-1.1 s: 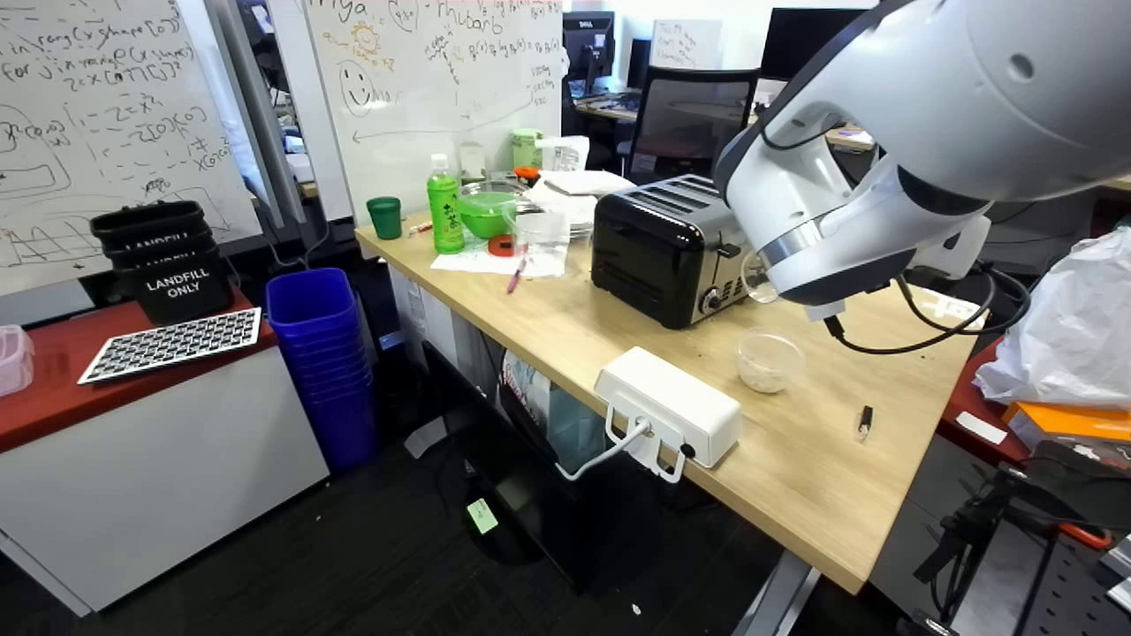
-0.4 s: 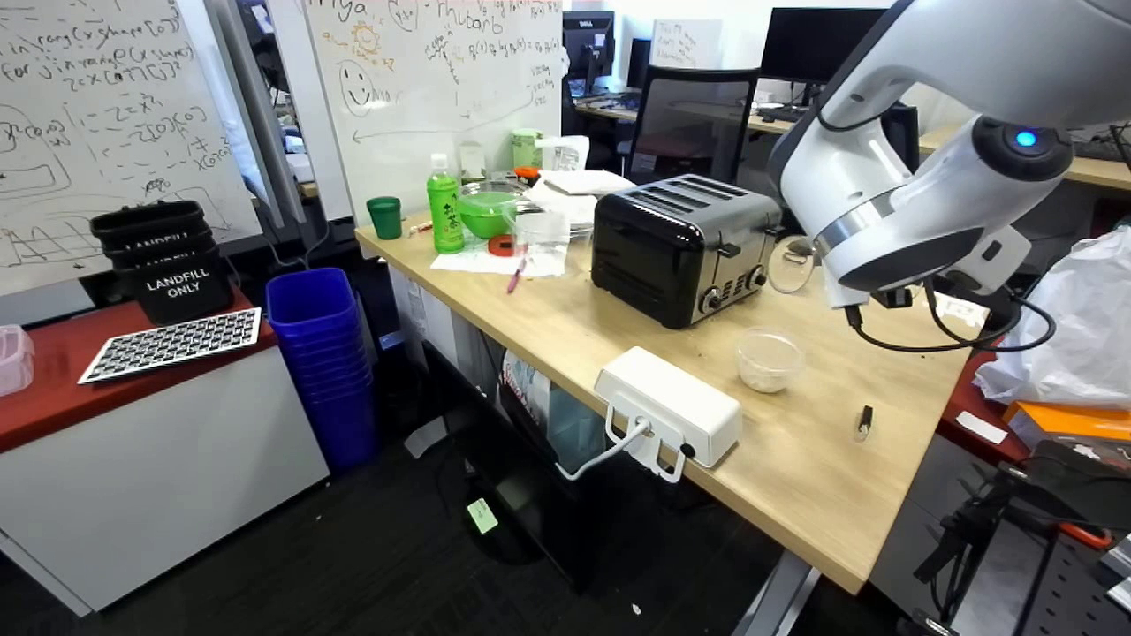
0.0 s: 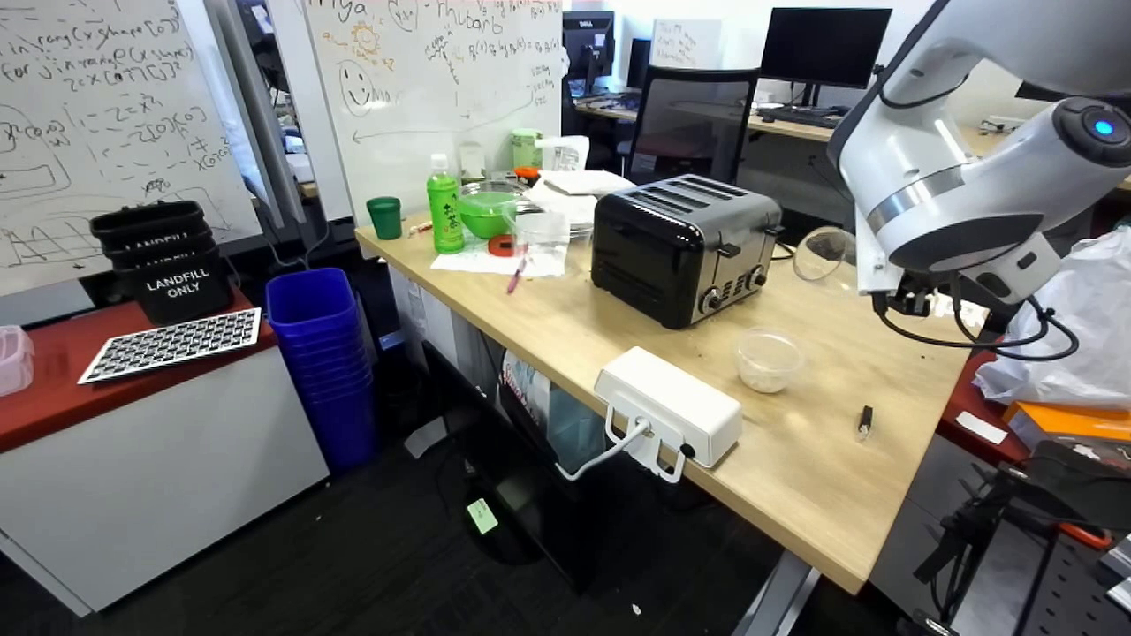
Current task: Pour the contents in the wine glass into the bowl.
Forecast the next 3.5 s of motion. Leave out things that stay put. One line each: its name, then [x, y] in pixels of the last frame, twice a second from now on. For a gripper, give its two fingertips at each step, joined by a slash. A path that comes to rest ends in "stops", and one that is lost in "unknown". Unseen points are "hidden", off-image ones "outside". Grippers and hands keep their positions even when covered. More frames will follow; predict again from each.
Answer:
clear wine glass: [855, 270] [857, 272] [848, 270] [845, 280] [842, 290] stops
gripper: [878, 298]/[878, 290] [869, 317]/[871, 310] [840, 311]/[843, 305] [800, 306]/[803, 301] [801, 333]/[803, 329] [802, 337]/[804, 332] [827, 361]/[835, 339] [880, 391]/[888, 356]

